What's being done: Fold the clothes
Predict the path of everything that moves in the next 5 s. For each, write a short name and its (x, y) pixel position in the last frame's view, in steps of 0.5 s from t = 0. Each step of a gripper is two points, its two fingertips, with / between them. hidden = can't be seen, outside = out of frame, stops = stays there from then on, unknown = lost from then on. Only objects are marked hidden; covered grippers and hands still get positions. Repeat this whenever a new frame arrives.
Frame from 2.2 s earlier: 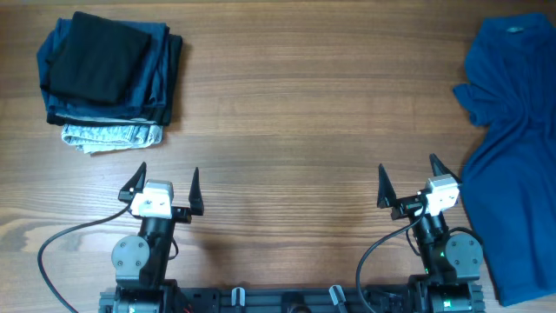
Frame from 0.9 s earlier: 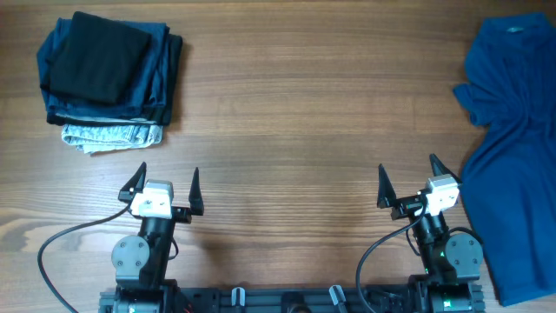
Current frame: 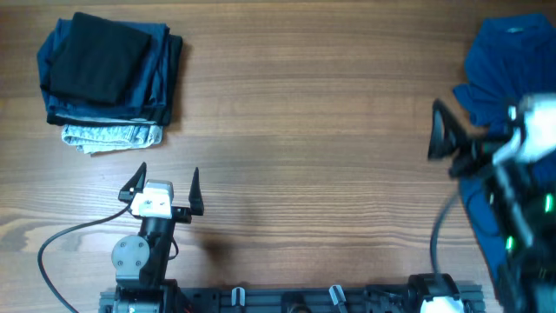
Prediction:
blue polo shirt: (519, 156) (519, 156) (519, 156) (519, 156) (519, 156) (519, 156) (519, 156) (512, 151) (502, 141) (416, 135) (400, 136)
robot's right gripper: (436, 96)/(500, 92) (428, 42)/(476, 49) (467, 87)/(485, 97) (451, 82)/(468, 93) (445, 83)/(463, 96) (442, 82)/(466, 96) (446, 83)/(473, 97) (459, 93)/(465, 95) (357, 84)/(362, 85) (209, 145)/(217, 143) (239, 119)/(274, 114)

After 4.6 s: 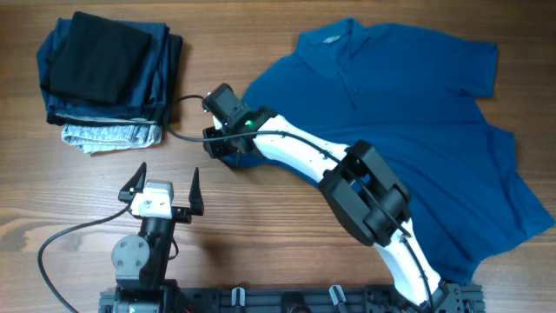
robot's left gripper: (146, 164)/(194, 168) (146, 164)/(194, 168) (146, 164)/(194, 168) (146, 164)/(194, 168) (144, 146)/(197, 161) (192, 24)/(239, 38) (266, 70)/(266, 70) (266, 90)/(266, 90) (239, 93)/(239, 93) (198, 94)/(215, 92) (247, 84)/(270, 88)
robot's right gripper: (204, 148)/(219, 143) (262, 101)/(301, 98) (386, 95)/(428, 108) (440, 72)/(479, 93) (443, 63)/(481, 84) stops

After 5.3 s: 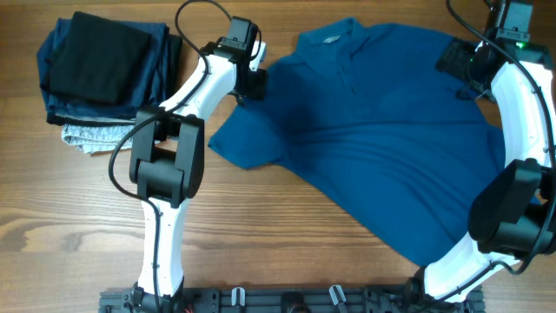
blue polo shirt: (400, 136) (384, 135) (358, 134) (348, 134) stops
robot's left gripper: (248, 87)/(261, 90) (246, 92)/(249, 93) (201, 101)/(201, 101) (196, 100)/(203, 99) (219, 87)/(260, 89) stops
robot's right gripper: (443, 63)/(482, 84) (443, 63)/(482, 84) (443, 63)/(482, 84) (443, 63)/(482, 84) (441, 85)/(472, 100) (485, 132)/(505, 146) (479, 120)/(498, 129) (453, 130)/(472, 137) (458, 130)/(463, 132) (445, 130)/(457, 132) (452, 126)/(452, 126)

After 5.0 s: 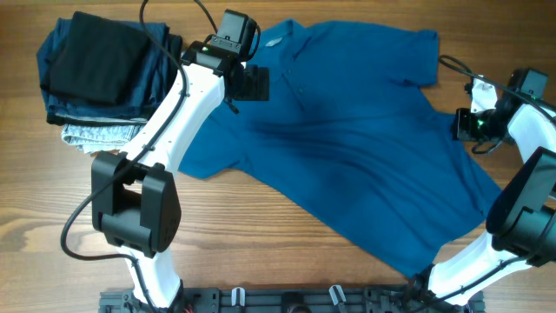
robot's right gripper: (451, 127)/(452, 128) (475, 104)/(475, 104) (468, 132)/(491, 142) (464, 170)/(464, 170) (481, 158)/(483, 159) (483, 150)/(496, 159) (471, 160)/(485, 170) (474, 166)/(475, 166) (497, 141)/(497, 141) (504, 140)/(525, 148) (524, 116)/(554, 129)

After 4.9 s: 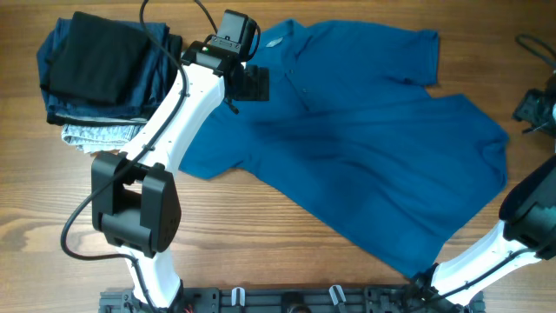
blue polo shirt: (353, 132) (353, 132) (354, 132) (354, 132) (354, 132) (354, 132) (354, 132) (355, 132) (361, 131) (365, 131) (367, 130)
robot's right gripper: (526, 117)/outside (486, 134)/(508, 148) (509, 157)/(535, 174) (535, 135)/(539, 138) (506, 156)/(510, 160) (520, 160)/(526, 167) (515, 145)/(522, 153) (506, 151)/(506, 151) (528, 129)/(528, 129) (554, 100)/outside (534, 82)/outside

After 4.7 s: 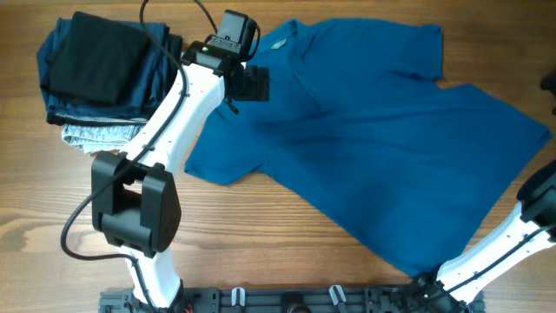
blue polo shirt: (367, 130) (367, 130) (367, 130) (367, 130) (363, 130) (349, 128) stops
robot's left gripper: (219, 87)/(260, 89) (220, 81)/(262, 82) (245, 40)/(262, 41) (259, 58)/(259, 58) (238, 72)/(238, 72) (201, 86)/(201, 86) (195, 96)/(195, 96) (208, 98)/(212, 97) (215, 106)/(224, 104) (216, 98)/(227, 95) (246, 35)/(251, 34)
robot's right gripper: (545, 78)/outside (535, 82)/(554, 116) (535, 81)/(554, 116) (535, 81)/(554, 116) (535, 81)/(554, 116) (535, 81)/(554, 116) (535, 81)/(554, 116) (535, 81)/(554, 116) (550, 65)/outside (516, 96)/(528, 123) (479, 90)/(511, 122)

